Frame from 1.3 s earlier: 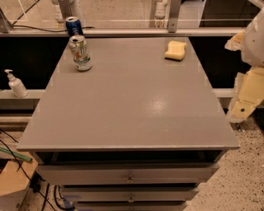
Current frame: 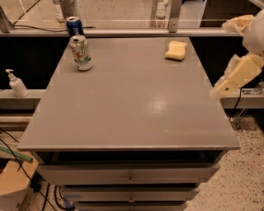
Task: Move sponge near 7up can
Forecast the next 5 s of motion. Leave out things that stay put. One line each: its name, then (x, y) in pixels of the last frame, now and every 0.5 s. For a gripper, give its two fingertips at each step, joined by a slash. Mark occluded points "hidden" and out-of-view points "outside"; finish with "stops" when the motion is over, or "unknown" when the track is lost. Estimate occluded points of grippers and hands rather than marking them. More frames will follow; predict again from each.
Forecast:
robot gripper: (212, 94)/(223, 26) (202, 88)/(215, 26) (192, 82)/(207, 25) (182, 76)/(199, 25) (177, 69)/(193, 25) (173, 64)/(191, 26) (172, 65)/(190, 28) (167, 62)/(190, 30) (164, 60)/(189, 34) (163, 59)/(189, 38) (162, 59)/(186, 41)

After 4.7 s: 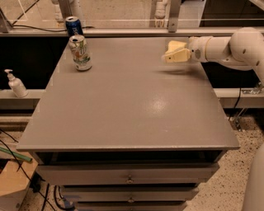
yellow sponge: (176, 51) (175, 51) (174, 51) (171, 50) (167, 45) (162, 41) (156, 36) (137, 42) (117, 48) (108, 55) (102, 59)
robot gripper: (163, 59)/(188, 39) (162, 59)/(185, 42) (161, 59)/(182, 44) (164, 56)/(174, 46) (164, 51)/(171, 41) (159, 47)/(166, 36) (153, 43)/(160, 32) (137, 49)/(141, 37) (121, 55)/(123, 42) (112, 62)/(113, 49) (107, 66)/(108, 53)

